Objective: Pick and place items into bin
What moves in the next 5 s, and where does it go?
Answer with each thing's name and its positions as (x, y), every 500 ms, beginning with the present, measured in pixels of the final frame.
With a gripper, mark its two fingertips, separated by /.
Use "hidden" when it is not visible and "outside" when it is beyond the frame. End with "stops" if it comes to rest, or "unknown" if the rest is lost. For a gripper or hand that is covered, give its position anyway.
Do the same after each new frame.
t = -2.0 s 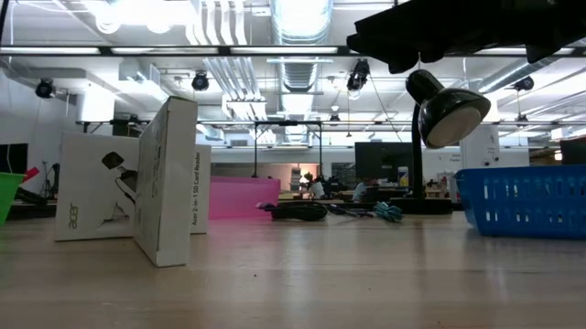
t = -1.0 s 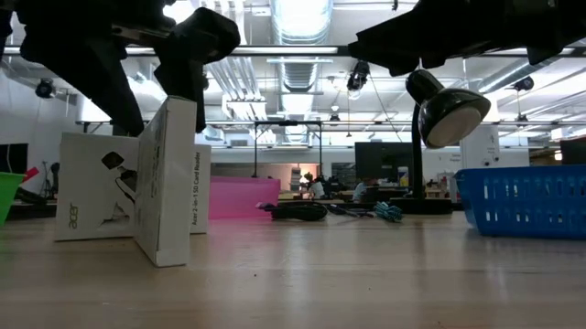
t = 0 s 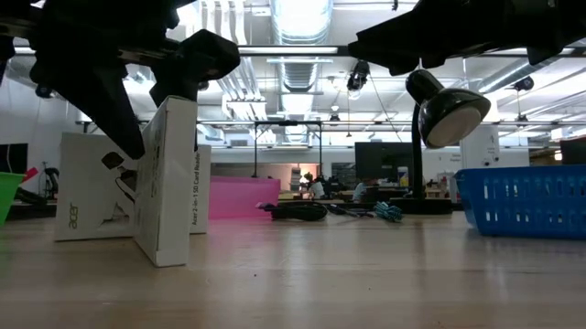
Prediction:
white Acer card reader box: (165, 183) (182, 183) (190, 174) (215, 121) (239, 81) (255, 69) (271, 58) (280, 45) (288, 33) (295, 23) (296, 23)
robot's left gripper: (180, 148)/(135, 152) (168, 147)/(158, 148) (170, 147)/(166, 148) (191, 107)/(187, 107) (231, 33)/(228, 32) (251, 16)/(249, 16) (253, 43)/(252, 43) (261, 33)/(261, 34) (272, 18)/(272, 19) (277, 12)/(277, 12) (277, 13)/(277, 14)
robot's right gripper: (354, 41)/(346, 51) (354, 41)/(346, 51) (354, 41)/(346, 51) (354, 41)/(346, 50) (356, 32)/(347, 43) (359, 27)/(350, 36) (353, 22)/(342, 26) (331, 11)/(326, 13) (326, 11)/(324, 9) stops

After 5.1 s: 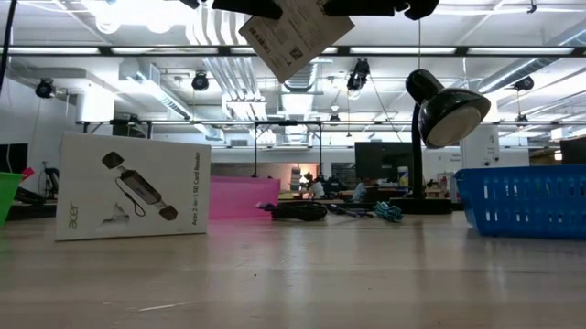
white Acer card reader box: (297, 23) (304, 25) (329, 41) (384, 58) (450, 61) (504, 53) (525, 53) (524, 102) (524, 119) (524, 119) (513, 133)
robot's left gripper: (277, 13)/(277, 14) (276, 11)/(275, 15) (239, 10)/(237, 10) (209, 16)/(209, 12) (204, 34)/(203, 31) stops
robot's right gripper: (324, 11)/(323, 10) (327, 10)/(327, 10) (348, 22)/(348, 22) (401, 36)/(401, 37) (456, 26)/(455, 28) (530, 10)/(524, 11) outside (549, 68)/(541, 67) (547, 87)/(539, 86) (536, 89)/(528, 88) (531, 94)/(518, 93)

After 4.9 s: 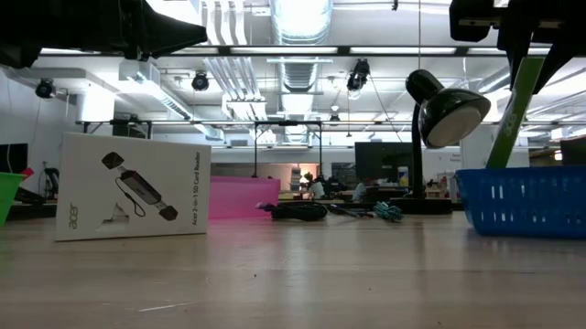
white Acer card reader box: (512, 127) (516, 157) (520, 186) (524, 211) stops
robot's left gripper: (205, 35)/(204, 32) (205, 35)/(204, 32) (204, 35)/(204, 32) (204, 35)/(204, 32) (204, 35)/(204, 33) (206, 36)/(206, 31) (219, 29)/(216, 10) (192, 44)/(189, 22) (136, 69)/(127, 55) (88, 73)/(71, 64) (65, 121)/(51, 123)
robot's right gripper: (529, 94)/(521, 93) (532, 94)/(517, 93) (531, 94)/(519, 93) (530, 93)/(517, 92) (522, 86)/(508, 85) (491, 50)/(476, 53) stops

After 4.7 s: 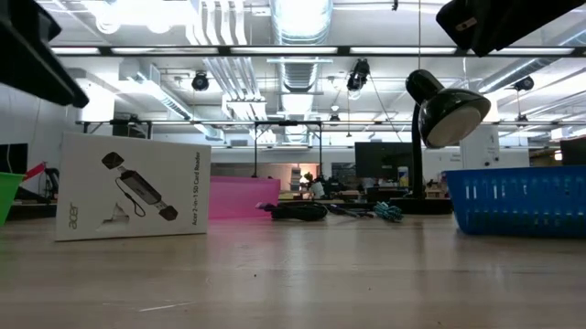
white Acer card reader box: (134, 186) (134, 186) (134, 186) (134, 186) (134, 186) (134, 187) (137, 187) (150, 173) (194, 112) (231, 64) (237, 64)
robot's left gripper: (79, 98)/(65, 97) (62, 140)/(50, 144) (51, 159)/(36, 163) (60, 150)/(47, 151) (71, 144)/(60, 142) (82, 151)/(73, 151) (87, 153)/(83, 154) (93, 144)/(90, 145) (144, 40)/(142, 41) (181, 40)/(180, 42) (184, 40)/(182, 42)
robot's right gripper: (491, 50)/(480, 55) (491, 50)/(479, 55) (491, 50)/(479, 55) (491, 50)/(480, 55) (491, 50)/(479, 55) (491, 50)/(479, 55) (491, 50)/(479, 55) (492, 49)/(478, 55) (459, 41)/(431, 45) (353, 23)/(333, 15) (302, 48)/(293, 34)

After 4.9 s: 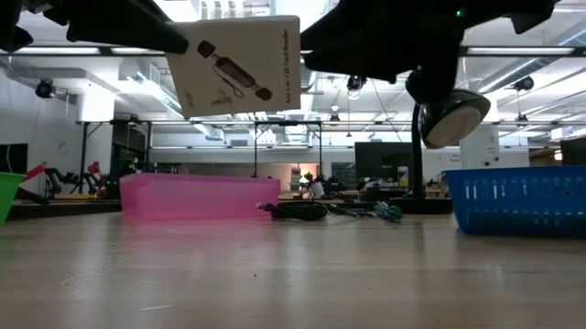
white Acer card reader box: (235, 67) (246, 55) (258, 49) (261, 50) (310, 55) (391, 72) (466, 97) (514, 120) (515, 142) (519, 147) (523, 160)
robot's left gripper: (183, 41)/(182, 43) (193, 28)/(192, 30) (203, 23)/(203, 25) (206, 28)/(205, 30) (208, 23)/(202, 37) stops
robot's right gripper: (304, 59)/(296, 44) (301, 45)/(292, 33) (298, 38)/(292, 30) (296, 34)/(294, 32) (320, 33)/(319, 29) (420, 56)/(417, 53) (519, 77)/(514, 76) (547, 99)/(540, 97) (542, 122)/(535, 119) (542, 126)/(534, 121) (548, 122)/(526, 110)

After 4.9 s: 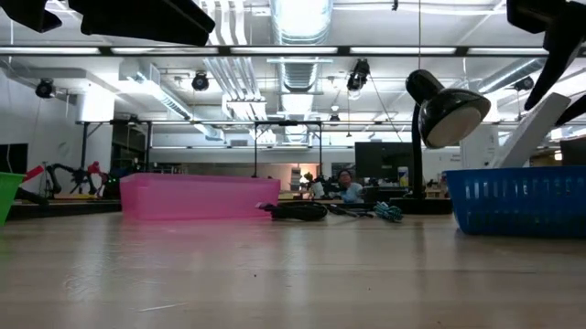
white Acer card reader box: (523, 152) (525, 191) (526, 199) stops
robot's left gripper: (207, 25)/(202, 37) (207, 26)/(202, 37) (207, 26)/(202, 37) (211, 14)/(209, 21) (243, 19)/(241, 22) (293, 84)/(297, 88) (281, 150)/(284, 152) (291, 188)/(289, 197) (289, 202)/(285, 211) (288, 208)/(285, 216) (285, 218)/(285, 218)
robot's right gripper: (548, 126)/(527, 114) (564, 95)/(541, 86) (534, 54)/(520, 51) (475, 54)/(471, 53) outside outside outside outside stops

